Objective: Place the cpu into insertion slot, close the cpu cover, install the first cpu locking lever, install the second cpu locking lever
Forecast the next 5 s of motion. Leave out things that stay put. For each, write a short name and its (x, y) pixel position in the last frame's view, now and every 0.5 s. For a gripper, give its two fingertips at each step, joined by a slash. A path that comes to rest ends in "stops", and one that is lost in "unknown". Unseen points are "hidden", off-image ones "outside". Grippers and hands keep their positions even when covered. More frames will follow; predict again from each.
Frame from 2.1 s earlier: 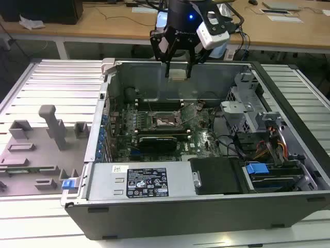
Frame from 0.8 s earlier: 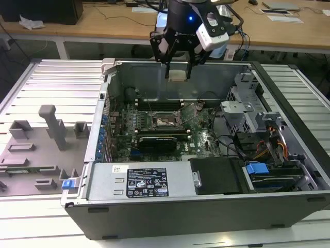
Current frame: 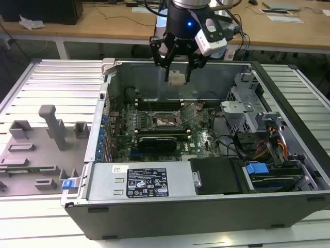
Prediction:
silver square CPU: (177, 79) (176, 82) (175, 84) (174, 87) (173, 89) (171, 91) (170, 93) (170, 95) (170, 97) (170, 98) (170, 99)
gripper: (185, 81)/(168, 80) (185, 83)/(167, 82) (184, 85)/(167, 85) (183, 88)/(166, 88) (181, 91)/(165, 90) (180, 93)/(163, 92) (178, 94)/(162, 94) (178, 96)/(162, 96) (178, 98)/(162, 97) (179, 101)/(163, 97) (179, 102)/(164, 98)

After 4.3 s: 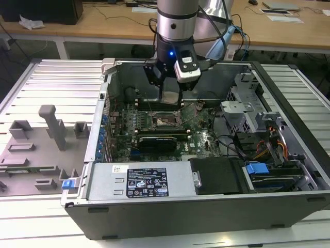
silver square CPU: (170, 98) (170, 99) (170, 100) (170, 102) (170, 103) (170, 104) (170, 105) (170, 106) (170, 107) stops
gripper: (179, 100)/(163, 97) (179, 102)/(163, 98) (179, 103)/(164, 98) (179, 105)/(165, 99) (178, 107)/(166, 100) (178, 109)/(167, 101) (177, 110)/(167, 101) (177, 112)/(168, 102) (176, 113)/(169, 103) (175, 114)/(170, 104) (174, 116)/(171, 105)

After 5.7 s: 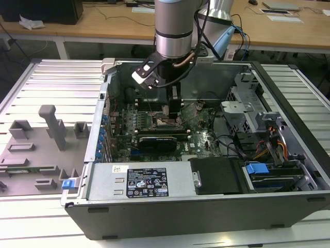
silver square CPU: (170, 110) (168, 110) (167, 111) (167, 113) (167, 115) (167, 116) (167, 117) (166, 118) stops
gripper: (173, 117)/(171, 107) (171, 117)/(170, 107) (169, 118)/(168, 107) (169, 120)/(168, 109) (169, 122)/(168, 111) (168, 123)/(167, 112) (168, 124)/(167, 113) (167, 124)/(166, 113) stops

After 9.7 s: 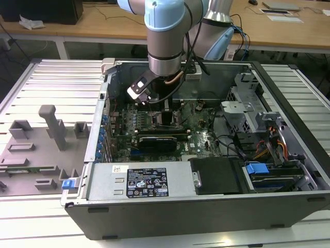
gripper: (166, 126)/(165, 113) (166, 124)/(165, 112) (166, 123)/(166, 115) (166, 120)/(166, 119) (166, 120)/(166, 119) (166, 120)/(166, 120) (166, 120)/(166, 120) (166, 120)/(166, 120) (166, 118)/(166, 118) (167, 113)/(167, 113) (167, 108)/(167, 108)

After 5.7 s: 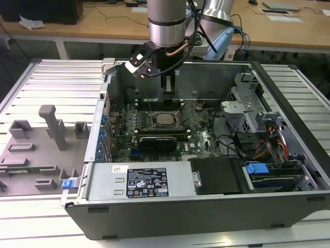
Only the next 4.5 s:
gripper: (168, 104)/(168, 104) (168, 104)/(168, 104) (168, 104)/(168, 104) (171, 104)/(171, 104) (179, 104)/(179, 104) (194, 104)/(194, 104) (197, 104)/(197, 104) (198, 105)/(198, 105) (199, 107)/(199, 107) (199, 109)/(199, 109)

